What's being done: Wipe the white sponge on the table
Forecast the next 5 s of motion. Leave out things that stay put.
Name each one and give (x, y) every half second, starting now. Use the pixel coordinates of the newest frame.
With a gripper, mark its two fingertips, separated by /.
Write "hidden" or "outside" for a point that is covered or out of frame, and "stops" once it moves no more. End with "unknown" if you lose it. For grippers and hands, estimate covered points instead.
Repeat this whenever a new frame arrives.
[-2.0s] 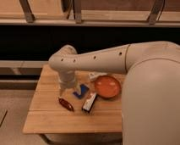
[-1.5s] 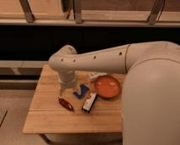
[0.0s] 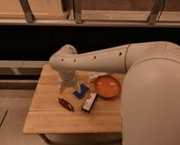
blue sponge: (81, 91) (81, 91) (81, 91) (81, 91) (81, 91) (81, 91) (80, 91) (80, 93) (80, 94) (79, 90) (78, 86)
robot's right gripper: (62, 95)/(80, 92) (65, 87)/(80, 86) (66, 89)/(81, 89) (66, 89)/(81, 89) (70, 89)/(85, 89) (70, 91)/(84, 91) (72, 94)/(83, 94) (77, 94)/(78, 94) (82, 96)/(83, 97) (85, 92)/(86, 92) (80, 89)/(81, 89)

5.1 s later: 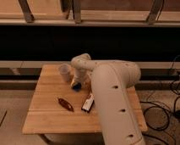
blue sponge: (78, 85) (72, 93) (77, 95) (83, 92) (77, 89) (72, 92) (79, 97) (87, 95) (84, 91) (80, 88) (72, 92)
black and white snack bar: (90, 102) (90, 102) (91, 103) (92, 104) (92, 104) (92, 104) (92, 104) (95, 104) stops
robot's right gripper: (79, 88)/(80, 88) (70, 95)/(71, 95) (80, 102)/(81, 102) (87, 94)/(88, 94) (79, 90)/(80, 90) (72, 96)/(73, 96) (81, 100)/(82, 100) (89, 98)/(90, 98) (94, 90)/(95, 90) (82, 89)/(83, 89) (71, 95)/(72, 95)

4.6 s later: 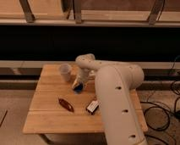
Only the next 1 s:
blue sponge: (79, 87) (70, 93) (71, 95)
robot's right gripper: (80, 90)/(81, 90) (71, 96)/(72, 96) (69, 98)/(76, 98)

